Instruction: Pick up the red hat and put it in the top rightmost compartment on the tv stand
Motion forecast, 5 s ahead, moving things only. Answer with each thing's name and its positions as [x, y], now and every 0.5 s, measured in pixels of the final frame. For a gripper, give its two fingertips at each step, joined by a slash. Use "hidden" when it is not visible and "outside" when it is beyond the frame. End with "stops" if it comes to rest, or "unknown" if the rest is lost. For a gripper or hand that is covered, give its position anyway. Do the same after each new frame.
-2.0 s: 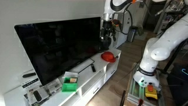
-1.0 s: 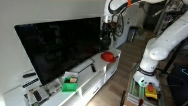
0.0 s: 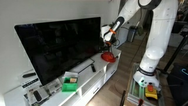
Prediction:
red hat: [108, 57] [108, 57] [108, 57] [108, 57] [108, 57] [108, 57] [113, 58] [118, 59] [123, 61] [124, 65] [121, 66]
gripper: [108, 50]/[103, 52] [108, 51]/[103, 53] [110, 51]/[105, 53] [111, 52]/[107, 55] [109, 53]/[105, 56] [108, 54]/[105, 56] [107, 55]/[107, 55] [115, 54]/[115, 54] [122, 57]/[122, 57] [123, 61]/[123, 61] [121, 62]/[121, 62]

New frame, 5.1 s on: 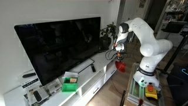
red hat: [120, 66] [120, 67] [119, 67] [117, 66] [116, 66] [115, 66] [115, 65] [115, 66] [115, 66] [117, 65] [119, 63]
gripper: [121, 62]/[121, 62] [121, 62]/[121, 62] [120, 63]/[120, 63] [118, 63]/[117, 63] [117, 63]/[117, 63] [117, 63]/[116, 63] [116, 62]/[116, 62] [116, 62]/[116, 62] [117, 64]/[116, 64] [121, 63]/[121, 63] [122, 62]/[122, 62]

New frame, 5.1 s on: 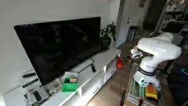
red hat: [119, 63] [119, 63] [116, 64] [114, 64] [112, 65] [110, 65] stops
gripper: [122, 62]/[122, 62] [122, 62]/[122, 62] [119, 63]/[119, 62] [114, 63]/[114, 63] [113, 62]/[113, 62] [113, 62]/[113, 61] [112, 61]/[112, 61] [113, 64]/[112, 61] [114, 65]/[112, 61] [115, 63]/[113, 60] [116, 63]/[114, 60]

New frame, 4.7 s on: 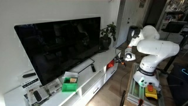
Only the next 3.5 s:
gripper: [116, 63]/[114, 60] [117, 63]/[115, 60] [120, 62]/[118, 60] [123, 61]/[120, 59] [127, 58]/[124, 57] [128, 56]/[126, 56] [129, 57]/[126, 57] [133, 54]/[130, 55]

